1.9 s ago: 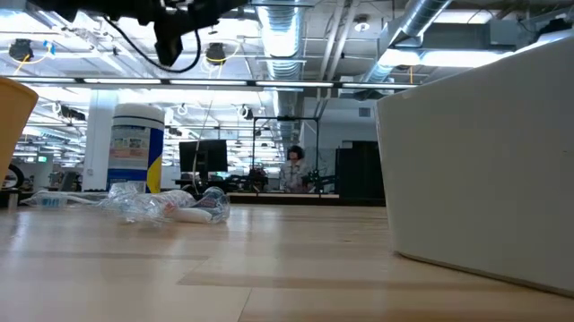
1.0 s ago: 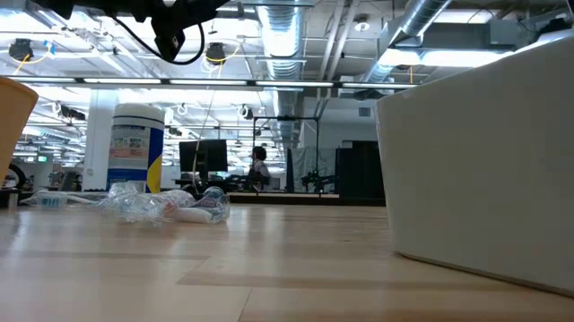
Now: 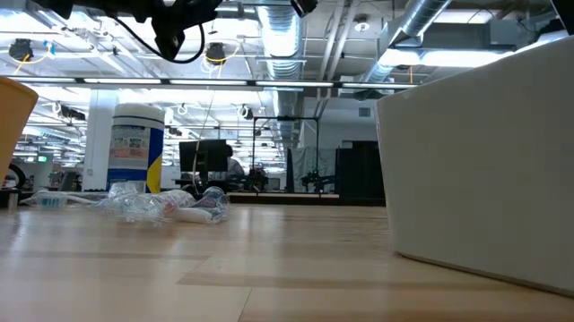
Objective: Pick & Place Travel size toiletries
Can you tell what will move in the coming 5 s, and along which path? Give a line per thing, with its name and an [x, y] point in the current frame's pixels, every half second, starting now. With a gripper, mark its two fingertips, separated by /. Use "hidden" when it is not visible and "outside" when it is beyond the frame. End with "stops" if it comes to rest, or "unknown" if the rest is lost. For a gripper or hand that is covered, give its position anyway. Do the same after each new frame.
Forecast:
dark blue toiletry tube: [210, 202] [210, 202] [210, 202] [210, 202] [210, 202] [210, 202] [210, 202] [210, 202] [210, 202] [208, 202] [198, 202]
robot's left gripper: [216, 14]/outside [214, 10]/outside [206, 1]/outside [205, 2]/outside [206, 3]/outside [206, 4]/outside [209, 19]/outside [219, 137]/[214, 121] [226, 152]/[207, 151] [247, 178]/[228, 181] [229, 194]/[210, 194]

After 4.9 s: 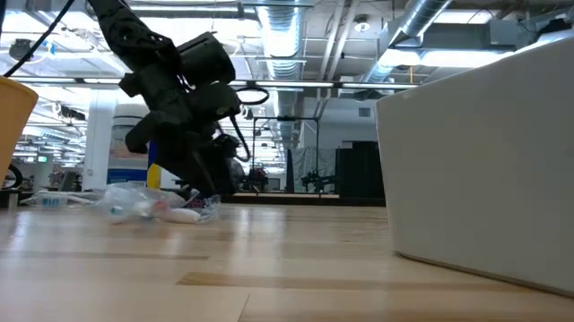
dark blue toiletry tube: [201, 202] [187, 200] [187, 200] [187, 200] [190, 200] [192, 200] [197, 201] [202, 203] [203, 204] [209, 197] [239, 110]
toiletry in crinkled clear wrapper: [149, 206] [150, 207] [150, 207] [150, 207] [168, 197] [170, 199] [170, 199] [165, 199] [146, 199] [140, 199] [140, 199]
robot's left gripper: [233, 194]/[213, 195] [230, 160]/[234, 153] [206, 172]/[192, 166] [209, 169]/[185, 167] [200, 201]/[177, 205] [204, 200]/[183, 205] [207, 199]/[186, 202] [210, 196]/[194, 199] [207, 197]/[197, 198] [205, 197]/[200, 197] [223, 120]/[222, 116]

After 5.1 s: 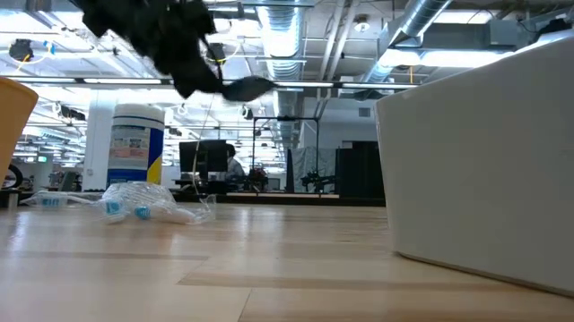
dark blue toiletry tube: [246, 89] [315, 207] [316, 205] [314, 205] [312, 206] [335, 167] [380, 70] hidden hidden hidden hidden
robot's left gripper: [225, 96]/[223, 91] [218, 10]/[217, 6] outside outside outside outside outside outside outside outside [141, 79]/[138, 64]
robot's right gripper: outside outside/[449, 36] [301, 85]/[342, 100] [273, 153]/[316, 164] [285, 220]/[329, 223] [300, 219]/[313, 220] [335, 97]/[340, 98] outside outside stops

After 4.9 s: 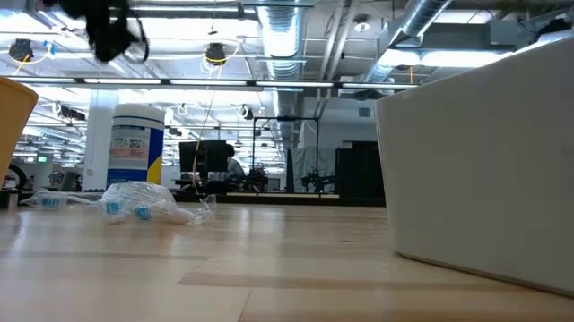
plastic-wrapped toothbrush: [117, 202] [117, 202] [117, 202] [114, 202] [106, 200] [79, 194] [63, 186] hidden hidden hidden hidden
white bin: [489, 165] [489, 165] [489, 165] [489, 165] [489, 165] [489, 165] [489, 165] [473, 165] [457, 164] [444, 163] [444, 163]
robot's left gripper: [149, 40]/[143, 15] [135, 134]/[135, 127] [117, 175]/[141, 171] [122, 179]/[153, 172] [116, 197]/[149, 188] [122, 205]/[136, 201] [137, 192]/[144, 189] [165, 135]/[171, 129] [213, 41]/[215, 33] outside outside
robot's right gripper: outside outside outside outside outside outside outside outside outside/[357, 3] outside outside

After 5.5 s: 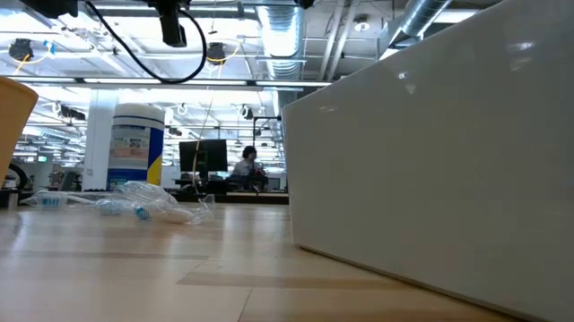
robot's left gripper: outside outside outside outside [218, 6]/outside [219, 7]/outside [219, 7]/outside [213, 33]/outside [172, 136]/[177, 122] [144, 171]/[147, 169] [125, 211]/[121, 216]
robot's right gripper: outside outside outside outside outside [415, 63]/[417, 66] [433, 131]/[436, 133] [422, 145]/[434, 153] [383, 116]/[421, 147] [374, 119]/[408, 146] [374, 118]/[407, 146]

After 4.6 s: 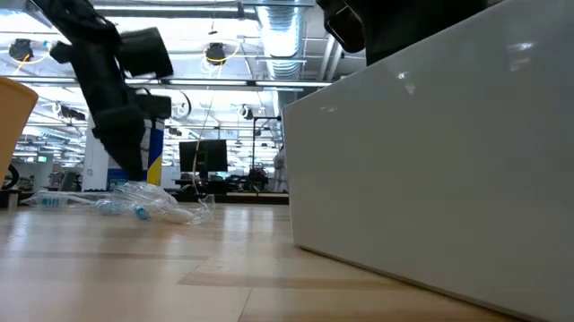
plastic-wrapped toothbrush: [72, 200] [72, 200] [66, 201] [119, 156] [187, 41] [184, 23] [184, 26] [183, 24] [265, 11] [353, 20] [395, 41]
robot's left gripper: [141, 179]/[144, 179] [125, 213]/[120, 217] [131, 212]/[131, 213] [166, 144]/[166, 144] [199, 19]/[199, 19] outside outside outside [204, 1]/outside [203, 9]/outside [206, 19]/outside
robot's right gripper: [375, 119]/[408, 146] [373, 118]/[407, 146] [371, 117]/[406, 145] [297, 62]/[335, 100] [174, 7]/[200, 46] [184, 16]/[201, 42] [186, 13]/[196, 28] [189, 18]/[190, 20] outside outside [461, 75]/[463, 78]

